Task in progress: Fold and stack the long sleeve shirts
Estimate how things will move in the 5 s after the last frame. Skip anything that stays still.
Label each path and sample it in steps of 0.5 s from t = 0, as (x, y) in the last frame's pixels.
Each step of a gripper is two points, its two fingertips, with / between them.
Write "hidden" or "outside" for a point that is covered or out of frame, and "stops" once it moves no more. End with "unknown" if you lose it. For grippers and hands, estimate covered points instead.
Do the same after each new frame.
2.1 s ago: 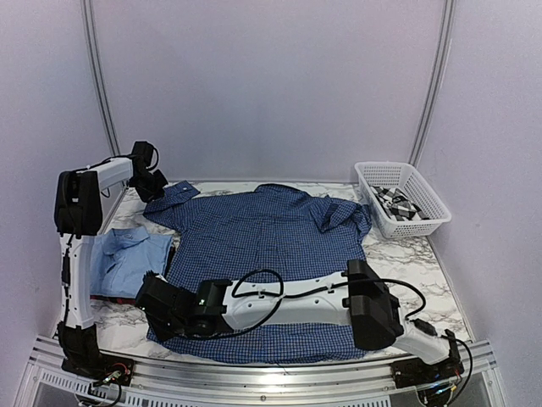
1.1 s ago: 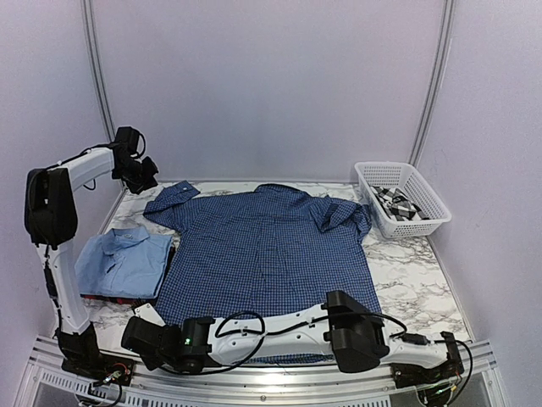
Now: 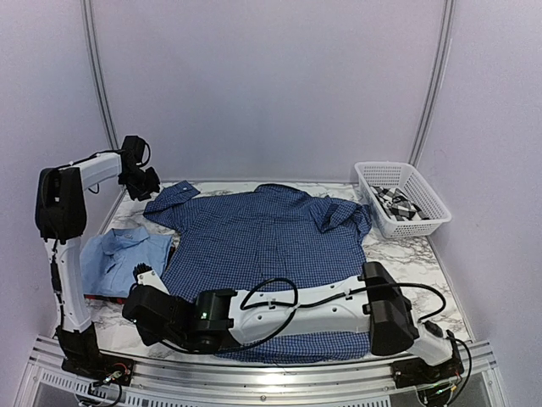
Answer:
dark blue checked shirt: (266, 268) (266, 268) (268, 268) (271, 268) (277, 269) (282, 268) (288, 268) stops
robot's left gripper: (150, 196)/(157, 191) (145, 210)/(157, 204) (153, 202)/(153, 202) (164, 184)/(164, 184) (215, 163)/(215, 163) (261, 141)/(261, 141) (281, 148)/(281, 148) (286, 147)/(286, 147) stops
robot's right gripper: (149, 313)/(149, 313) (152, 311)/(152, 311) (167, 316)/(167, 316) (192, 316)/(192, 316) (217, 323)/(217, 323) (227, 326)/(227, 326) (247, 328)/(247, 328) (252, 328)/(252, 328) (244, 331)/(258, 331) (245, 327)/(258, 327) (249, 332)/(254, 332)

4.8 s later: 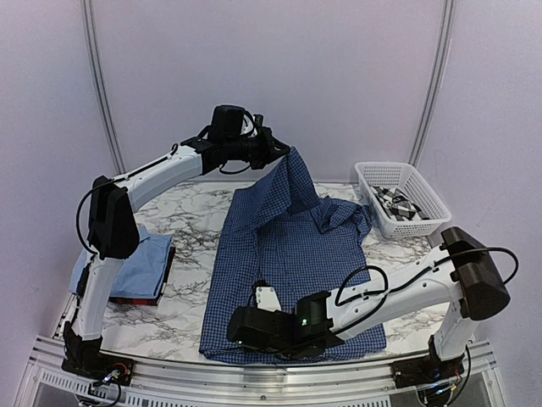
dark blue checked shirt: (291, 270) (291, 270) (293, 273) (295, 276) stops
robot's left gripper: (289, 151)/(289, 151) (290, 150)/(290, 150) (292, 153)/(292, 153) (289, 178)/(289, 178) (267, 220)/(267, 220) (259, 222)/(259, 222) (247, 228)/(247, 228) (246, 224)/(246, 224) (245, 224)/(245, 224) (246, 225)/(246, 225) (241, 228)/(249, 224)
robot's right gripper: (246, 330)/(257, 330) (253, 333)/(253, 333) (264, 344)/(265, 344) (257, 317)/(277, 318) (325, 229)/(343, 234) (313, 235)/(327, 235) (308, 235)/(322, 232) (304, 226)/(318, 226) (300, 236)/(311, 238) (299, 242)/(299, 242) (264, 264)/(267, 265)

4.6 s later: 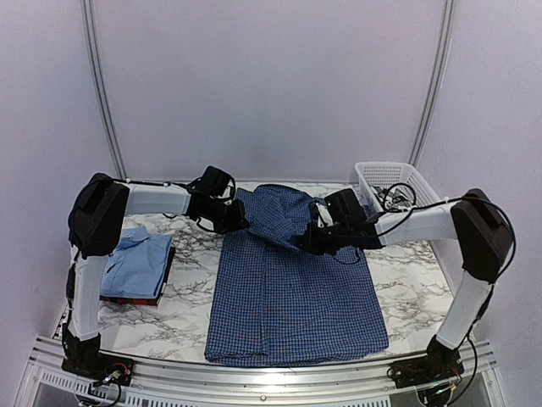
robot's left gripper: (247, 225)/(247, 225) (235, 228)/(245, 223) (221, 260)/(233, 255) (230, 291)/(241, 287) (232, 302)/(241, 299) (238, 305)/(240, 305) (251, 293)/(251, 293) (240, 296)/(240, 296) (220, 313)/(220, 313) (217, 317)/(217, 317) (219, 325)/(219, 325)
robot's right gripper: (295, 245)/(296, 245) (255, 270)/(267, 270) (263, 260)/(278, 258) (273, 293)/(285, 288) (279, 299)/(291, 294) (284, 289)/(296, 285) (291, 282)/(303, 279) (297, 273)/(309, 270) stops

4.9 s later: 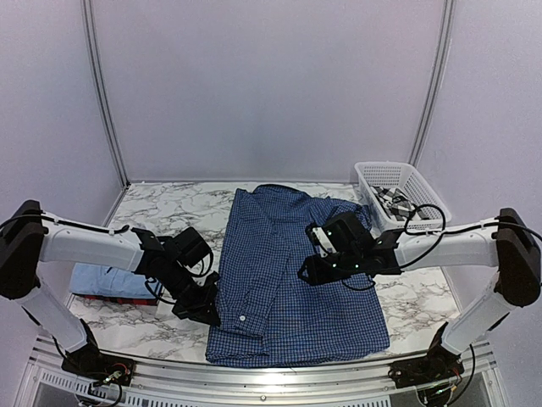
dark blue checked shirt: (296, 281) (296, 281) (296, 281) (292, 279) (286, 275) (279, 271) (271, 267) (271, 267) (270, 268) (266, 272) (261, 278)
robot's left gripper: (219, 325)/(219, 325) (217, 300)/(228, 298) (210, 236)/(220, 233) (226, 234)/(230, 232) (225, 232)/(225, 232) (207, 219)/(210, 217) (202, 196)/(214, 192) (240, 258)/(253, 258) (238, 307)/(252, 309) (226, 323)/(239, 326) (209, 326)/(222, 329)
robot's right gripper: (299, 274)/(311, 272) (302, 271)/(314, 269) (295, 256)/(307, 254) (298, 256)/(310, 254) (299, 255)/(311, 253) (309, 248)/(321, 247) (336, 227)/(349, 228) (337, 249)/(350, 250) (313, 296)/(325, 293) (309, 339)/(321, 333) (309, 298)/(323, 294)

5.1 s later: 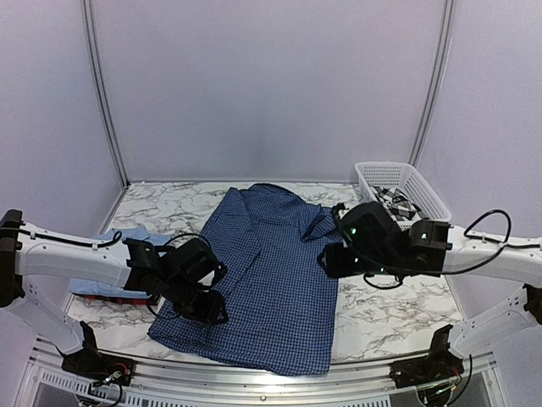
robot's left gripper: (213, 318)/(227, 321) (225, 288)/(239, 291) (225, 280)/(239, 283) (225, 280)/(239, 283) (241, 284)/(255, 288) (286, 311)/(298, 318) (322, 357)/(333, 365) (319, 363)/(332, 373) (321, 362)/(333, 372) (321, 368)/(322, 369) (301, 351)/(301, 351)
robot's right gripper: (319, 259)/(335, 257) (331, 197)/(346, 198) (345, 212)/(358, 213) (314, 212)/(327, 212) (316, 215)/(318, 215) (330, 191)/(330, 191) (352, 177)/(352, 177) (357, 177)/(357, 177) (356, 178)/(356, 178) (355, 180)/(355, 180) (348, 171)/(349, 172)

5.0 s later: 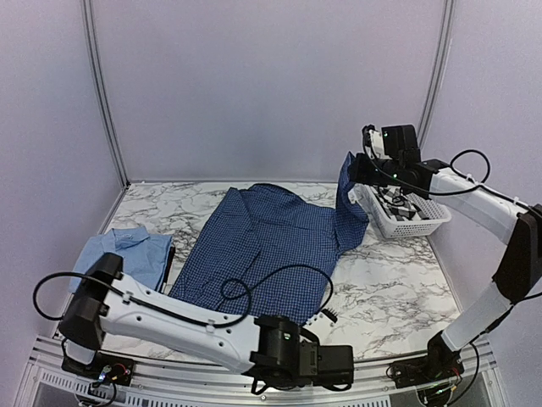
dark blue checked shirt: (262, 273) (253, 266) (246, 262) (241, 262) (238, 260) (236, 262) (234, 263) (233, 264) (232, 267) (231, 270) (231, 272)
robot's left gripper: (298, 349)/(298, 349) (246, 326)/(246, 326) (218, 329)/(218, 329) (215, 334)/(215, 334) (210, 338)/(210, 338) (208, 337)/(208, 337) (207, 346)/(207, 346) (199, 346)/(199, 346) (191, 339)/(203, 342) (183, 220)/(200, 217) (181, 190)/(198, 182)
robot's right gripper: (347, 169)/(347, 169) (314, 133)/(314, 133) (274, 115)/(275, 115) (243, 126)/(243, 126) (240, 99)/(241, 99) (233, 118)/(233, 118) (232, 115)/(232, 115) (232, 109)/(232, 109) (225, 153)/(225, 153) (217, 178)/(217, 178) (212, 195)/(212, 195)

